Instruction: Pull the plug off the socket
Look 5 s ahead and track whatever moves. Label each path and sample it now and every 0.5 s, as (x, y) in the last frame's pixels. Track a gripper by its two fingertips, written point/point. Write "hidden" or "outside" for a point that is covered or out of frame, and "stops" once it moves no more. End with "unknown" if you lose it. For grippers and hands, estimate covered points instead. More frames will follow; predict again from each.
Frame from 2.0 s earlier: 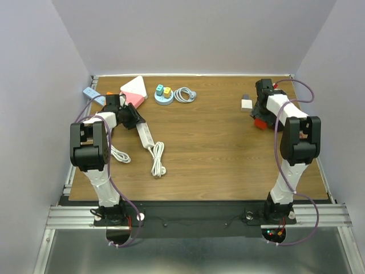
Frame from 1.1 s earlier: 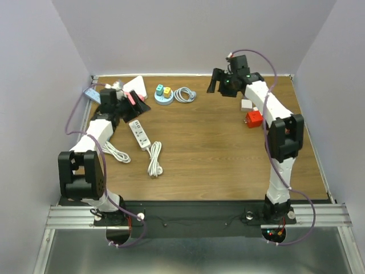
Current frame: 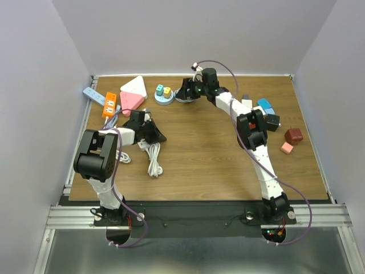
round light-blue socket: (164, 98) (164, 98) (168, 98) (182, 131) (186, 141) (188, 144) (188, 144) (188, 144) (188, 142) (188, 139) (188, 136)
coiled light-blue cable: (185, 95) (185, 96) (188, 106) (206, 134) (210, 149) (211, 154) (211, 154) (211, 154) (209, 154) (207, 154) (204, 154)
yellow plug: (167, 92) (167, 92) (169, 95) (184, 129) (189, 140) (189, 143) hidden hidden hidden hidden hidden
teal plug: (160, 90) (160, 90) (165, 90) (179, 123) (183, 133) (185, 136) hidden hidden hidden hidden (186, 126)
robot's left gripper: (165, 139)/(165, 139) (151, 135)/(151, 135) (149, 134)/(149, 134) (153, 131)/(153, 131) (163, 135)/(163, 135) (163, 137)/(163, 137) (162, 138)/(162, 138) (161, 141)/(161, 141) (163, 142)/(164, 141) (169, 139)/(176, 135) (177, 141)/(185, 137)
robot's right gripper: (175, 97)/(183, 96) (172, 99)/(177, 98) (179, 110)/(179, 110) (196, 138)/(196, 138) (200, 156)/(209, 154) (192, 142)/(202, 137) (188, 150)/(200, 142) (186, 147)/(196, 140) (186, 144)/(193, 140) (188, 134)/(196, 134) (185, 135)/(192, 135)

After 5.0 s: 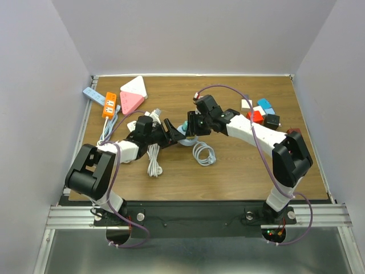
coiled light-blue cable: (204, 154) (204, 154) (204, 153) (207, 152) (202, 154) (201, 156) (200, 158) (201, 159) (201, 160) stops
yellow plug: hidden hidden hidden (201, 131) hidden hidden hidden hidden (280, 118) stops
teal plug: (186, 126) (187, 125) (189, 124) (195, 123) (187, 127) (188, 129) (188, 130) (190, 130) (192, 131) (194, 131) (196, 132)
robot's left gripper: (177, 141)/(185, 137) (180, 137)/(184, 134) (181, 135)/(184, 133) (184, 133)/(188, 131) (177, 138)/(180, 136) (178, 139)/(182, 137) (178, 139)/(182, 137) (178, 139)/(182, 136) (181, 140)/(185, 138) (184, 139)/(188, 138) (185, 140)/(189, 138)
robot's right gripper: (185, 135)/(192, 134) (186, 135)/(193, 134) (187, 134)/(195, 134) (199, 128)/(206, 128) (221, 110)/(229, 111) (267, 99)/(274, 103) (289, 106)/(295, 111) (278, 112)/(286, 118) (266, 90)/(280, 101) (199, 124)/(213, 126) (190, 130)/(203, 130)

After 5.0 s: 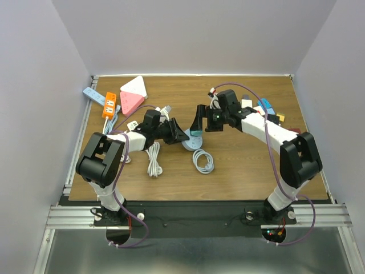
round light-blue socket: (192, 140) (193, 140) (192, 140) (194, 141) (195, 141) (186, 137) (172, 130) (166, 127) stops
coiled light-blue cable: (204, 162) (204, 162) (203, 162) (205, 162) (207, 162) (199, 158) (186, 149) (180, 145) stops
teal plug: (196, 132) (197, 133) (196, 134) (201, 129) (207, 123) hidden hidden hidden (254, 98) stops
robot's left gripper: (185, 140)/(189, 138) (186, 140)/(190, 138) (186, 141)/(190, 139) (189, 140)/(193, 138) (188, 142)/(191, 140) (179, 137)/(183, 135) (164, 131)/(168, 128) (159, 127)/(163, 125) (150, 125)/(159, 119) (149, 109)/(158, 105) (137, 101)/(149, 101)
robot's right gripper: (190, 130)/(203, 130) (190, 132)/(200, 133) (191, 134)/(197, 134) (197, 131)/(204, 133) (205, 121)/(211, 123) (253, 93)/(261, 97) (260, 99)/(267, 103) (255, 100)/(266, 105) (254, 91)/(269, 100) (243, 101)/(257, 108) (254, 109)/(268, 115)

